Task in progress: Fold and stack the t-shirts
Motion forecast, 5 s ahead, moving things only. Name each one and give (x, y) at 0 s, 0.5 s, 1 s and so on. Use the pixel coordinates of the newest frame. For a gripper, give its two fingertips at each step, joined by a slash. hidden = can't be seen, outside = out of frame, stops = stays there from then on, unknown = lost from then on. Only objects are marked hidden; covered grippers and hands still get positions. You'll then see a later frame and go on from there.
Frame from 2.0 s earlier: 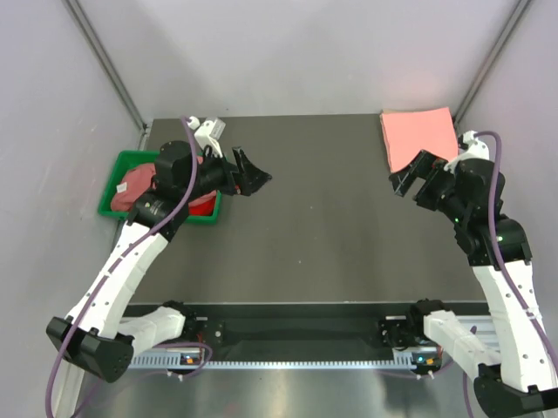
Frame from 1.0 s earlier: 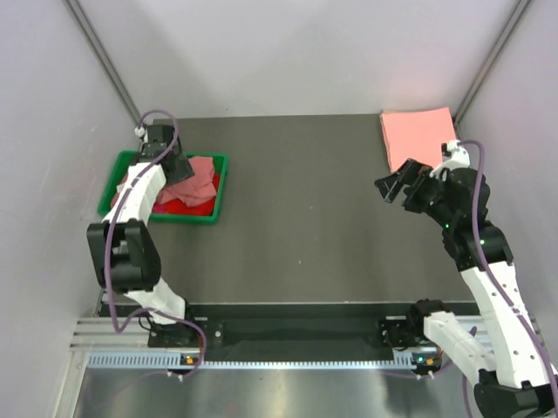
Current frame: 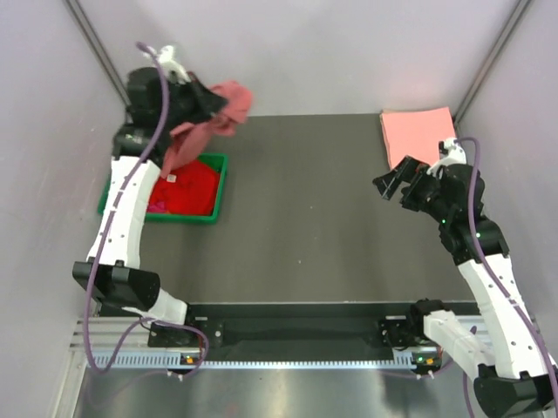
dusty red t-shirt: (199, 126) (335, 185) (313, 230) (312, 231) (312, 229) (309, 211) (311, 223) (311, 224) (316, 217) (342, 184) (329, 223)
robot's left gripper: (228, 101)/(228, 101) (298, 138)/(298, 138) (251, 195)/(262, 195) (262, 218)/(275, 220) (268, 216)/(271, 217) (272, 147)/(272, 147) (262, 187)/(262, 187) (261, 193)/(261, 193) (263, 181)/(263, 181) (260, 168)/(260, 168) (233, 233)/(233, 233)
robot's right gripper: (375, 179)/(402, 188) (376, 182)/(403, 193) (374, 212)/(394, 222) (368, 228)/(377, 237) (366, 236)/(370, 239) (386, 162)/(387, 163) (370, 226)/(377, 232) (364, 234)/(373, 241) (375, 214)/(375, 214) (422, 151)/(422, 151) (401, 249)/(401, 249)

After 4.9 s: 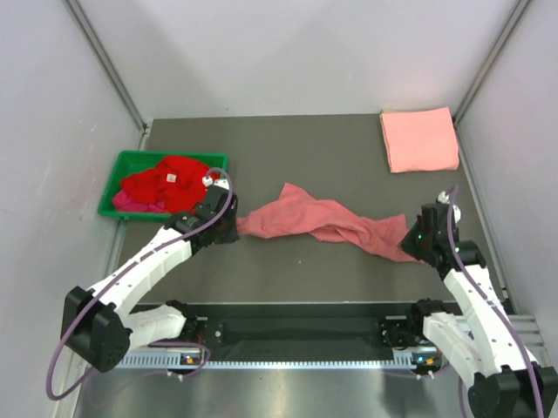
dusty red t-shirt: (330, 223) (329, 222) (338, 228) (340, 228) (340, 228) (358, 199) (377, 168) (355, 202) (351, 205) (351, 205) (352, 196)
robot's left gripper: (234, 235)/(234, 235) (232, 226)/(232, 226) (224, 218)/(224, 218) (235, 217)/(235, 217) (237, 218)/(237, 218) (248, 198)/(248, 198) (277, 114)/(277, 114) (238, 215)/(247, 214) (274, 178)/(282, 179) (291, 188)/(292, 188) (294, 154)/(294, 154)
robot's right gripper: (402, 244)/(402, 244) (388, 249)/(395, 254) (414, 249)/(421, 257) (429, 249)/(437, 258) (436, 247)/(436, 247) (457, 205)/(457, 205) (524, 136)/(524, 136) (445, 227)/(445, 227) (431, 233)/(431, 233) (430, 227)/(430, 227) (452, 193)/(452, 193)

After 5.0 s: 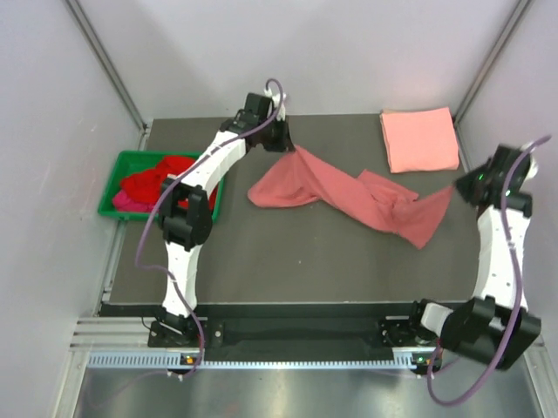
dusty red t-shirt: (352, 195) (336, 187) (331, 212) (330, 212) (331, 212) (331, 212) (331, 212) (322, 181) (312, 192) (332, 195) (362, 187)
robot's left gripper: (293, 149)/(293, 149) (259, 208)/(260, 208) (262, 192)/(270, 191) (268, 213)/(274, 213) (258, 213)/(267, 213) (262, 213)/(267, 213) (266, 210)/(266, 210) (244, 136)/(244, 136) (187, 145)/(187, 145) (176, 145)/(176, 145) (241, 112)/(241, 112)
robot's right gripper: (457, 183)/(457, 183) (464, 187)/(464, 187) (437, 218)/(437, 218) (434, 213)/(434, 213) (434, 213)/(434, 213) (434, 213)/(434, 213) (435, 213)/(435, 213) (464, 155)/(464, 155) (491, 166)/(491, 166) (518, 173)/(518, 173) (507, 55)/(507, 55)

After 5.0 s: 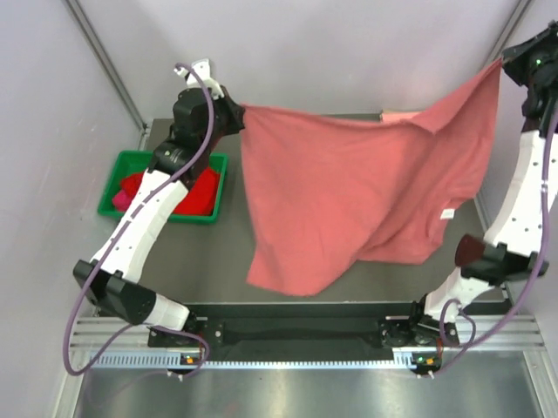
dusty red t-shirt: (364, 186) (378, 176) (375, 193) (354, 233) (332, 224) (335, 214) (335, 216) (335, 228) (334, 232) stops
robot's left gripper: (242, 107)/(242, 107) (225, 97)/(225, 97) (176, 114)/(176, 114) (218, 112)/(218, 112) (242, 141)/(242, 141) (250, 128)/(250, 128) (243, 138)/(243, 138) (239, 154)/(239, 154) (236, 171)/(236, 171) (235, 176)/(235, 176) (236, 181)/(236, 181)
robot's right gripper: (506, 51)/(506, 51) (547, 52)/(547, 52) outside outside (437, 111)/(437, 111) (426, 99)/(426, 99) (447, 137)/(447, 137) (444, 183)/(444, 183) (442, 206)/(442, 206) (436, 227)/(436, 227) (432, 235)/(432, 235)

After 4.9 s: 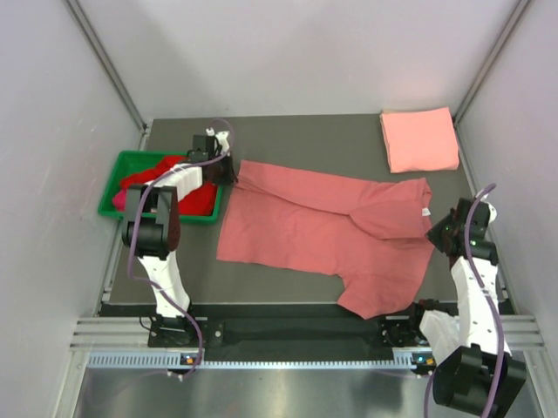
robot's left gripper: (236, 181)/(236, 181) (236, 182)/(237, 182) (236, 168)/(239, 168) (250, 182)/(253, 182) (254, 177)/(257, 177) (258, 172)/(261, 172) (253, 169)/(256, 169) (248, 166)/(251, 165) (247, 166)/(250, 165) (246, 163)/(251, 162) (254, 168)/(258, 168)
robot's right gripper: (431, 235)/(431, 235) (429, 243)/(429, 243) (423, 247)/(423, 247) (427, 252)/(427, 252) (421, 226)/(429, 235) (418, 194)/(424, 198) (424, 194)/(424, 194) (431, 184)/(431, 184) (434, 184)/(434, 184) (432, 174)/(439, 179) (420, 195)/(427, 200)

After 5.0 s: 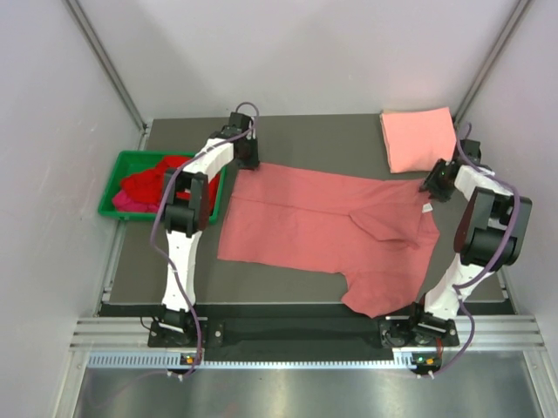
robot's left gripper: (254, 169)/(258, 168) (248, 167)/(252, 166) (247, 163)/(250, 162) (253, 163)/(258, 162) (259, 189)/(265, 189) (259, 189)/(264, 189) (259, 189)/(264, 188) (259, 189)/(264, 188) (259, 189)/(264, 188) (263, 202)/(269, 202) (230, 235)/(236, 235)
robot's right gripper: (421, 191)/(429, 197) (425, 200)/(425, 200) (427, 189)/(427, 189) (422, 175)/(439, 191) (377, 221)/(392, 237) (374, 215)/(388, 231) (373, 213)/(387, 228) (370, 206)/(384, 219) (371, 183)/(385, 196) (379, 187)/(393, 203) (396, 202)/(400, 205)

